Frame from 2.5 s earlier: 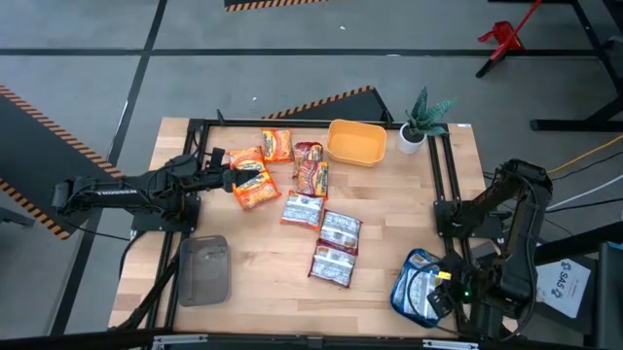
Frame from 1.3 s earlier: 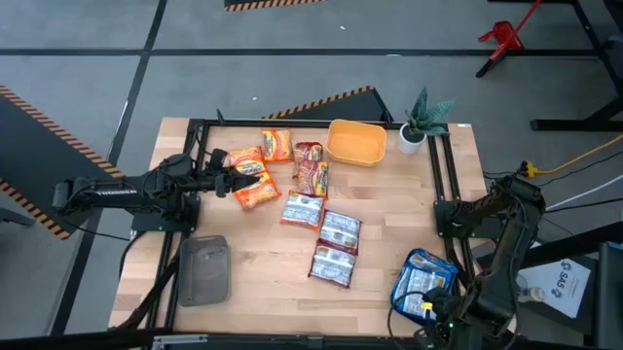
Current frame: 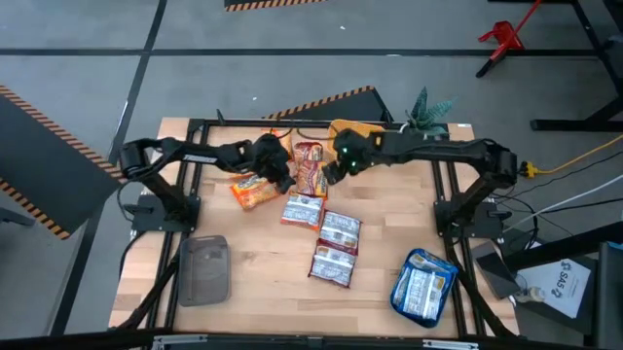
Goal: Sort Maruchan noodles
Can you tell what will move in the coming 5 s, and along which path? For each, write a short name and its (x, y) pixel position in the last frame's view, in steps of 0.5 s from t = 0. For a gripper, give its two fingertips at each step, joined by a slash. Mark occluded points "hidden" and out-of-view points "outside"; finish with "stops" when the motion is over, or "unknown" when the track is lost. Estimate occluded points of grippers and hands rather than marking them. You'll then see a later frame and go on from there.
dark red noodle packet: (312, 179) (313, 179) (313, 179) (312, 179) (309, 179) (309, 178) (329, 145) (368, 141) (378, 136) (379, 142) (379, 148)
robot's left gripper: (297, 183)/(297, 183) (309, 179)/(309, 179) (304, 181)/(304, 181) (302, 181)/(302, 181) (304, 182)/(304, 182) (304, 159)/(304, 159) (279, 124)/(279, 124) stops
robot's right gripper: (328, 174)/(338, 169) (327, 186)/(336, 183) (321, 184)/(328, 181) (315, 184)/(321, 180) (310, 188)/(314, 185) (308, 185)/(308, 185) (336, 146)/(336, 146) (375, 149)/(375, 149) (385, 144)/(385, 144) (384, 149)/(385, 149) (383, 150)/(390, 148)

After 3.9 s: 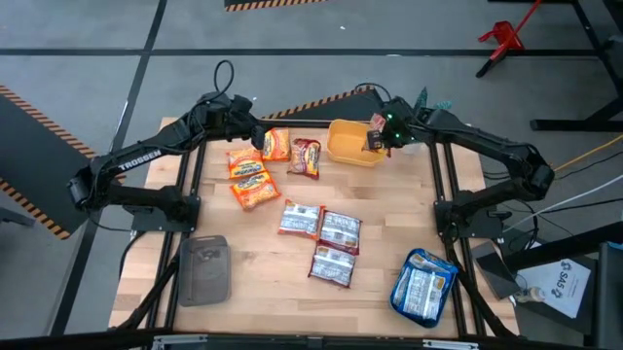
dark red noodle packet: (378, 135) (378, 141) (379, 147) (370, 152) (361, 154) stops
dark red noodle packet: (305, 157) (305, 157) (305, 157) (305, 157) (305, 157) (305, 157) (305, 157) (305, 157) (305, 157) (304, 160) (303, 174)
robot's left gripper: (275, 124)/(275, 124) (275, 125)/(275, 125) (275, 125)/(275, 125) (274, 125)/(274, 125) (280, 134)/(280, 134) (286, 141)/(286, 141) (287, 141)/(287, 141) (283, 145)/(283, 145) (295, 152)/(295, 152) (303, 150)/(303, 150) (299, 175)/(299, 175)
robot's right gripper: (383, 140)/(383, 140) (384, 148)/(384, 148) (384, 150)/(389, 149) (381, 142)/(388, 141) (360, 148)/(367, 147) (345, 153)/(351, 151) (360, 157)/(366, 155) (328, 141)/(334, 139) (324, 183)/(330, 180) (329, 198)/(336, 195) (331, 201)/(337, 198)

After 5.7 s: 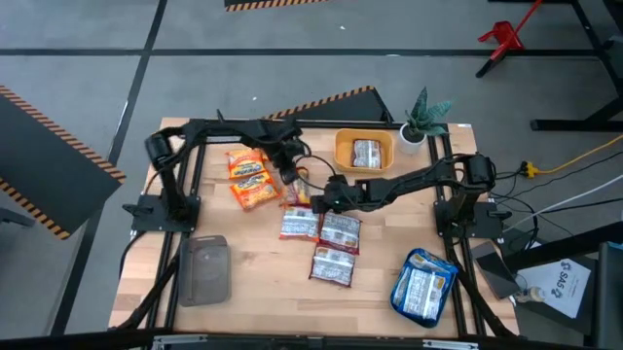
dark red noodle packet: (296, 187) (294, 187) (294, 187) (294, 187) (293, 188) (294, 183) (309, 164) (338, 138) (350, 135) (345, 144) (340, 148)
robot's left gripper: (296, 175)/(296, 175) (285, 174)/(285, 174) (281, 181)/(281, 181) (281, 179)/(281, 179) (282, 178)/(282, 178) (283, 178)/(283, 178) (289, 147)/(289, 147) (284, 126)/(284, 126) stops
robot's right gripper: (314, 205)/(325, 204) (314, 205)/(325, 204) (310, 199)/(321, 198) (301, 191)/(311, 191) (294, 188)/(304, 190) (297, 187)/(300, 187) (305, 169)/(307, 169) (345, 144)/(348, 144) (351, 144)/(354, 144) (348, 149)/(350, 148) (343, 155)/(346, 153)

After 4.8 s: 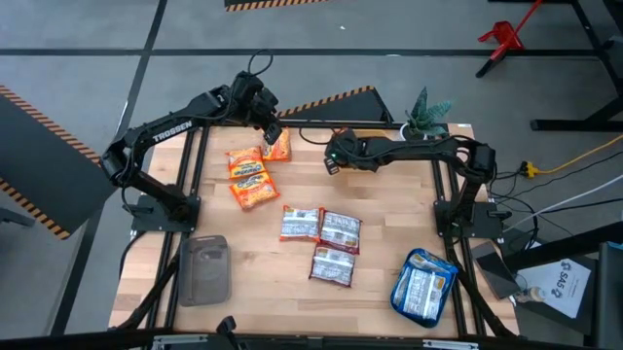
dark red noodle packet: (340, 231) (340, 231) (340, 231) (340, 231) (340, 231) (340, 231) (340, 231) (339, 229) (338, 225) (336, 220) (335, 220)
robot's left gripper: (283, 124)/(283, 124) (284, 124)/(284, 124) (286, 127)/(286, 127) (282, 178)/(282, 178) (311, 205)/(311, 205) (327, 222)/(327, 222) (331, 212)/(331, 212) (328, 220)/(328, 220) (320, 213)/(320, 213) stops
robot's right gripper: (345, 154)/(347, 153) (334, 160)/(342, 155) (329, 159)/(338, 153) (332, 194)/(340, 188) (350, 237)/(360, 235) (353, 238)/(363, 238) (355, 236)/(366, 235) (353, 235)/(364, 235) (347, 234)/(358, 235) (338, 221)/(350, 224) (332, 225)/(339, 227)

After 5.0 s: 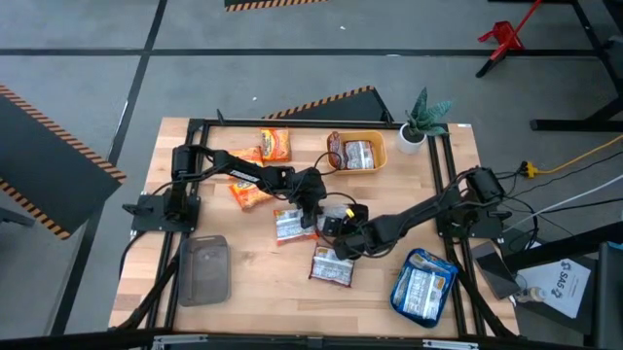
dark red noodle packet: (335, 220) (342, 210) (366, 155) (366, 146) (361, 148) (355, 150) (362, 151) stops
dark red noodle packet: (332, 264) (332, 264) (332, 264) (332, 264) (332, 264) (332, 264) (332, 264) (332, 264) (333, 264) (335, 263) (343, 223)
robot's left gripper: (321, 212)/(321, 212) (312, 195)/(312, 195) (310, 166)/(310, 166) (306, 162)/(306, 162) (304, 154)/(304, 154) (304, 152)/(304, 152) (304, 152)/(304, 152) (307, 164)/(307, 164) (308, 191)/(308, 191) (304, 199)/(304, 199) (305, 196)/(305, 196)
robot's right gripper: (332, 225)/(339, 227) (340, 215)/(345, 216) (374, 157)/(379, 158) (366, 150)/(370, 149) (360, 153)/(364, 153) (353, 151)/(361, 151) (366, 134)/(377, 132) (359, 170)/(366, 167) (338, 243)/(343, 238) (338, 268)/(343, 263) (342, 217)/(350, 213)

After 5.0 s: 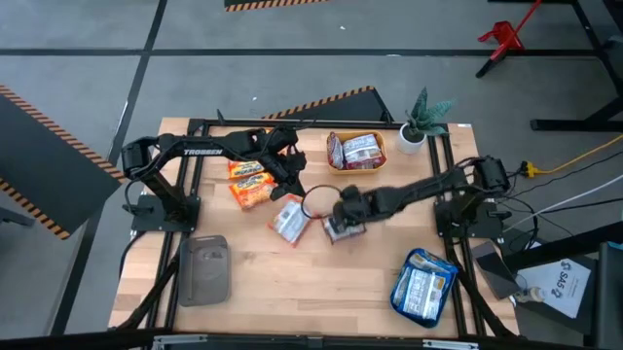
dark red noodle packet: (343, 223) (340, 219) (340, 219) (339, 219) (338, 220) (336, 220) (335, 221) (333, 219) (339, 184) (354, 154) (359, 148)
robot's left gripper: (305, 196)/(305, 196) (313, 220)/(313, 220) (323, 228)/(323, 228) (329, 216)/(329, 216) (325, 219)/(325, 219) (322, 218)/(322, 218) (322, 216)/(322, 216) (321, 214)/(321, 214) (311, 174)/(311, 174) (296, 156)/(296, 156) (292, 145)/(292, 145)
robot's right gripper: (342, 217)/(350, 213) (343, 213)/(350, 211) (353, 221)/(362, 221) (353, 220)/(362, 220) (352, 220)/(364, 221) (348, 214)/(360, 216) (339, 218)/(351, 219) (334, 220)/(338, 221) (332, 191)/(335, 192) (363, 148)/(366, 150) (359, 148)/(363, 149)

